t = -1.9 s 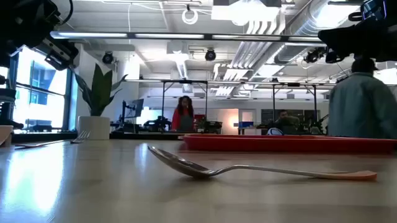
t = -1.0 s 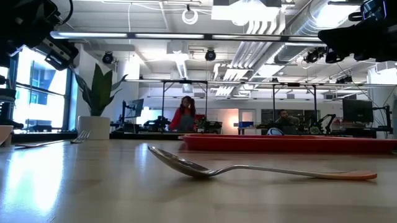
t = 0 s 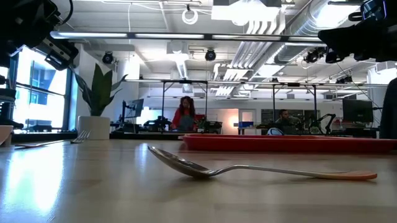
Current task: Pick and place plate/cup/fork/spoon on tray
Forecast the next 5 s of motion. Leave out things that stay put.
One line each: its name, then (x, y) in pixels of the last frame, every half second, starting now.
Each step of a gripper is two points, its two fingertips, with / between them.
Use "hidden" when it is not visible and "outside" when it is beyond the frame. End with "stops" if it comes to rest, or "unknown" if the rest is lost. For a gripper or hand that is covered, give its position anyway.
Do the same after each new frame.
robot's left gripper: (37, 3)/(36, 2) (68, 21)/(68, 20) (98, 19)/(97, 19) (96, 3)/(96, 2) (104, 40)/(104, 39) (115, 37)/(115, 36) (140, 39)/(144, 32) (175, 45)/(182, 36) (147, 58)/(151, 48) (63, 71)/(51, 56) (24, 82)/(9, 70)
robot's right gripper: (320, 35)/(320, 35) (320, 35)/(320, 35) (320, 35)/(320, 35) (320, 35)/(320, 35) (319, 31)/(319, 31) outside (295, 34)/(294, 39) (282, 54)/(283, 65) (259, 75)/(264, 83) (222, 58)/(226, 65) (132, 82)/(140, 89)

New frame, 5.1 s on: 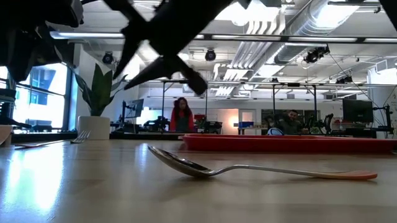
pink plate: (3, 135) (3, 135) (3, 135) (4, 136) (5, 138) (24, 91) (59, 50) (133, 69) (185, 65) (180, 66) (175, 68)
robot's left gripper: (18, 79)/(2, 66) outside outside outside outside outside (70, 8)/outside (93, 20)/(92, 9) (110, 47)/(117, 40) (139, 64)/(148, 56) (146, 75)/(155, 68)
robot's right gripper: (113, 81)/(122, 89) (21, 93)/(35, 104) outside/(26, 132) outside/(39, 148) outside/(28, 162) (38, 146)/(39, 147) (121, 59)/(122, 60) (159, 58)/(159, 58) (190, 56)/(190, 56) (211, 64)/(211, 64) (207, 60)/(207, 60)

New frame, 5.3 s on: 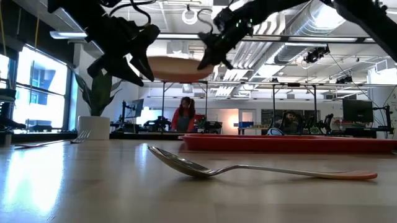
pink plate: (172, 69) (218, 102) (264, 131) (275, 136) stops
robot's left gripper: (145, 84)/(154, 80) (140, 73)/(145, 71) (139, 80)/(144, 76) (131, 86)/(138, 82) (120, 92)/(128, 88) (135, 83)/(141, 79) (151, 71)/(153, 68) (156, 60)/(158, 54) (178, 61)/(181, 52) outside outside
robot's right gripper: (198, 70)/(198, 70) (250, 100)/(250, 100) (301, 133)/(301, 133) (310, 139)/(318, 141) (299, 122)/(312, 124) (273, 91)/(282, 96) (265, 79)/(271, 84) (245, 34)/(246, 36) outside outside outside

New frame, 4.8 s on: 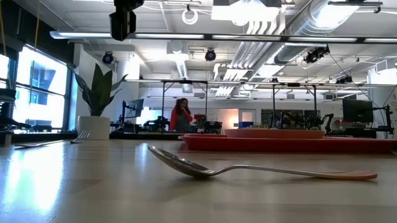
orange textured cup: hidden hidden hidden hidden hidden hidden hidden hidden hidden (297, 90) (301, 116)
robot's left gripper: outside outside outside (184, 7)/outside (181, 6)/outside (182, 6)/outside (193, 21)/(197, 7) (200, 33)/(204, 21) (193, 52)/(194, 43) (183, 63)/(185, 57) (184, 59)/(186, 52)
robot's right gripper: outside outside outside outside outside outside outside outside (308, 55)/(308, 55) (307, 78)/(307, 78) (313, 110)/(313, 110)

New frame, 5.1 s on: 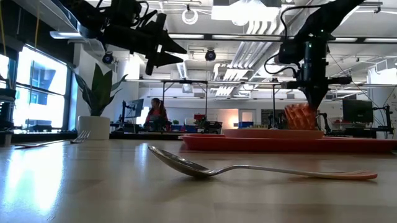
metal spoon with orange handle: (251, 168) (251, 168) (251, 168) (251, 168) (251, 168) (251, 168) (251, 168) (248, 169) (234, 169) (222, 168) (221, 167)
robot's left gripper: (184, 60)/(186, 53) (183, 60)/(186, 53) (181, 55)/(183, 47) outside (120, 29)/(120, 19) (130, 42)/(133, 33) (163, 7)/outside (168, 33)/(173, 20) (166, 58)/(173, 45) (163, 42)/(170, 26) (152, 37)/(159, 18)
robot's right gripper: (312, 111)/(313, 111) (309, 113)/(312, 113) (305, 104)/(313, 104) (290, 79)/(297, 79) (231, 35)/(233, 37) (215, 81)/(215, 81) (267, 103)/(267, 103) (289, 143)/(275, 147) (273, 194)/(260, 190) (215, 106)/(211, 114) (241, 197)/(232, 188)

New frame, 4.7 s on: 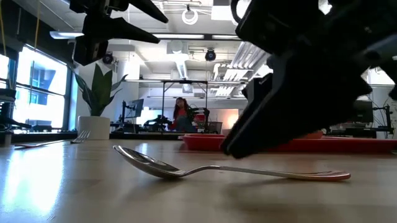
metal spoon with orange handle: (221, 168) (221, 167) (219, 124) (218, 82) (216, 62) (214, 71) (213, 75) (212, 71) (209, 72) (203, 79) (200, 112)
robot's left gripper: (160, 40)/(166, 24) (141, 38)/(148, 22) (117, 24)/(119, 19) (167, 34)/(175, 23) (178, 52)/(182, 45) (188, 72)/(192, 65) (194, 73)/(194, 72) (193, 64)/(195, 61) (193, 72)/(196, 68) (193, 73)/(193, 72) (196, 101)/(196, 101)
robot's right gripper: (229, 154)/(222, 153) (241, 199)/(236, 193) (224, 152)/(224, 152) (220, 67)/(220, 67) (208, 60)/(209, 60) (206, 75)/(206, 75) (206, 76)/(207, 76) (211, 73)/(211, 73) (209, 70)/(209, 70) (201, 69)/(201, 69) (195, 51)/(195, 51)

